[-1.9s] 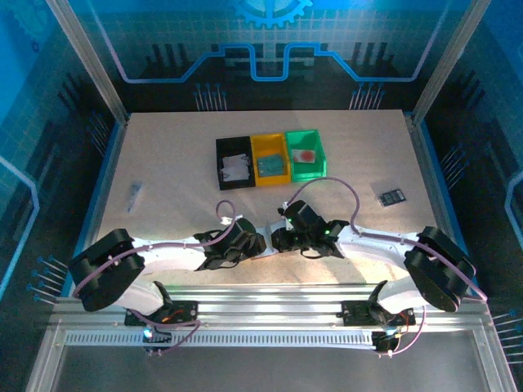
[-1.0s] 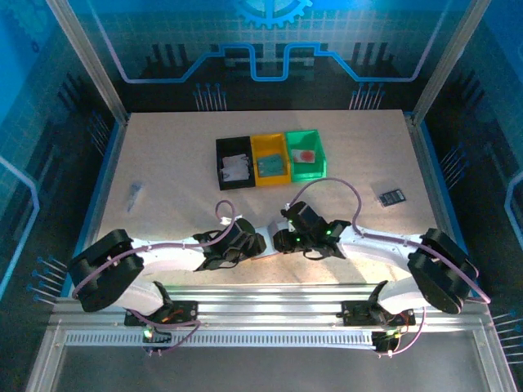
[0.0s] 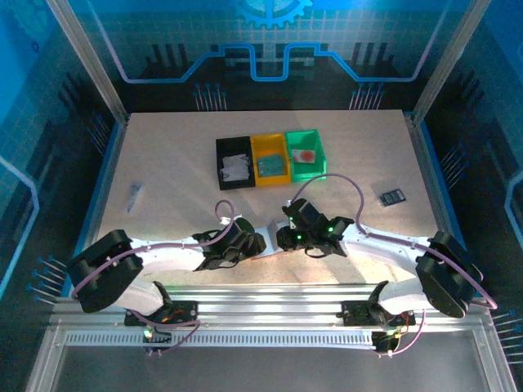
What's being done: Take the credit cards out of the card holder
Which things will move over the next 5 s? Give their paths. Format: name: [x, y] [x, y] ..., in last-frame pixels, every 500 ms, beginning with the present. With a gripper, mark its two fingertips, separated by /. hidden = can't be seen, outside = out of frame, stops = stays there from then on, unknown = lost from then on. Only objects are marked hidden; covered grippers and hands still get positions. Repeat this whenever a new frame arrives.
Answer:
robot's right gripper: [280, 239]/[283, 238] [282, 238]/[284, 238] [283, 237]/[283, 237] [276, 240]/[279, 240] [271, 240]/[275, 239] [264, 240]/[269, 239] [275, 243]/[282, 242] [280, 243]/[288, 242] [282, 245]/[290, 244] [281, 245]/[287, 244] [282, 245]/[285, 244]

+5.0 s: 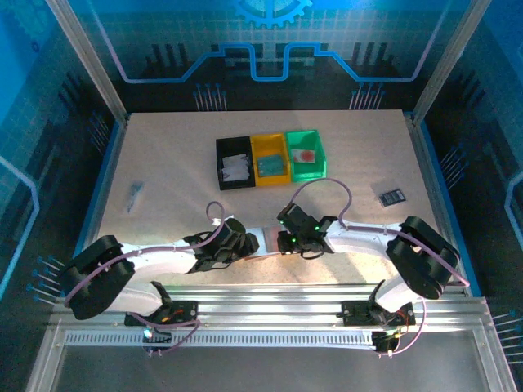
brown card holder with clear sleeves: [265, 242] [265, 242] [265, 242] [265, 242] [262, 242] [255, 243] [250, 244] stops
white card with red circles: [275, 239] [274, 238] [272, 237] [270, 237] [267, 237] [259, 238] [251, 240] [241, 245] stops
robot's left gripper: [243, 249]/[254, 244] [243, 249]/[255, 244] [243, 249]/[255, 244] [243, 249]/[255, 244] [243, 248]/[255, 243] [227, 250]/[239, 245] [222, 251]/[234, 246] [211, 248]/[224, 242] [211, 254]/[225, 248] [215, 253]/[230, 249] [216, 254]/[229, 251]
robot's right gripper: [282, 245]/[285, 244] [282, 242]/[283, 242] [281, 242]/[281, 242] [275, 241]/[276, 241] [266, 243]/[269, 242] [259, 247]/[265, 245] [245, 246]/[251, 244] [234, 249]/[240, 246] [245, 242]/[252, 241] [247, 247]/[252, 247] [246, 246]/[251, 245]

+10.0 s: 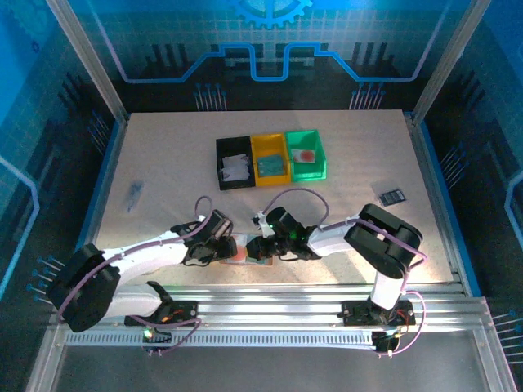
brown card holder with clear sleeves: [248, 249] [249, 250] [249, 250] [256, 248] [265, 245] stops
white card with red circles: [237, 248] [239, 250] [239, 250] [246, 248] [255, 245] stops
robot's left gripper: [217, 253]/[232, 250] [216, 253]/[232, 250] [218, 253]/[232, 250] [225, 251]/[238, 248] [237, 247]/[249, 244] [242, 246]/[253, 242] [243, 243]/[256, 239] [237, 250]/[249, 248] [234, 254]/[244, 252] stops
robot's right gripper: [247, 252]/[247, 252] [253, 249]/[253, 249] [255, 250]/[257, 250] [259, 243]/[263, 243] [263, 241]/[270, 240] [263, 245]/[269, 245] stops

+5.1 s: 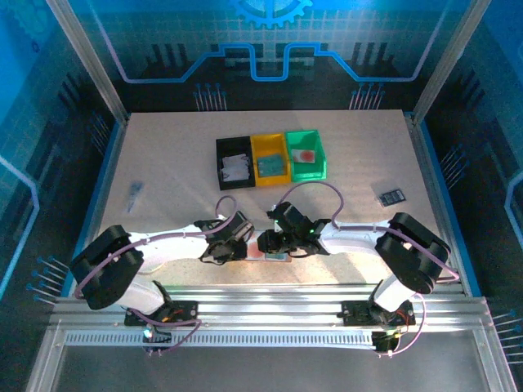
white card with red circles: [255, 246] [255, 245] [255, 245] [255, 244] [255, 244] [255, 243] [259, 242] [265, 241] [270, 239] [270, 236] [264, 236]
robot's left gripper: [235, 255]/[241, 254] [234, 256]/[240, 255] [234, 256]/[240, 255] [235, 256]/[240, 256] [235, 256]/[240, 256] [235, 256]/[240, 256] [235, 256]/[240, 256] [235, 256]/[240, 256] [235, 254]/[242, 254] [233, 238]/[246, 237] [248, 240]/[257, 242]
robot's right gripper: [260, 245]/[266, 245] [260, 246]/[266, 246] [262, 246]/[268, 246] [260, 245]/[264, 245] [261, 245]/[262, 245] [262, 245]/[262, 245] [267, 243]/[267, 243] [272, 241]/[272, 241] [277, 239]/[277, 239] [279, 235]/[279, 235] [273, 236]/[273, 236]

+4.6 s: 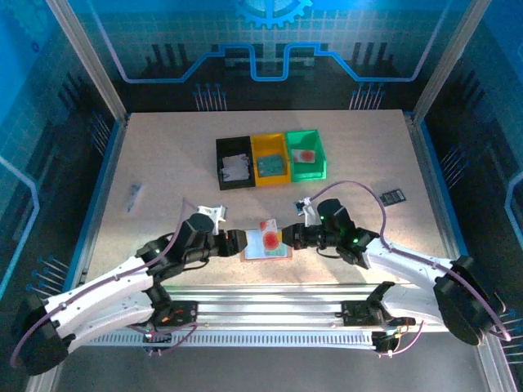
white card with red circles: [270, 235] [263, 237] [259, 238] [259, 238] [255, 232] [252, 224] [253, 220] [252, 218] [250, 215] [248, 213] [258, 202]
robot's left gripper: [234, 237]/[246, 237] [251, 240]/[260, 241] [255, 241]/[261, 242] [257, 240]/[257, 240] [250, 234]/[250, 234] [250, 224]/[250, 224] [251, 221]/[251, 221] [250, 220]/[250, 220] [248, 218]/[248, 218] [247, 217]/[247, 217] [241, 221]/[246, 221]
robot's right gripper: [279, 235]/[279, 235] [272, 236]/[272, 236] [270, 238]/[270, 238] [271, 239]/[271, 239] [275, 231]/[288, 224] [278, 241]/[292, 234] [259, 244]/[270, 236] [255, 231]/[261, 225] [256, 226]/[259, 223] [257, 222]/[257, 222] [259, 217]/[259, 217]

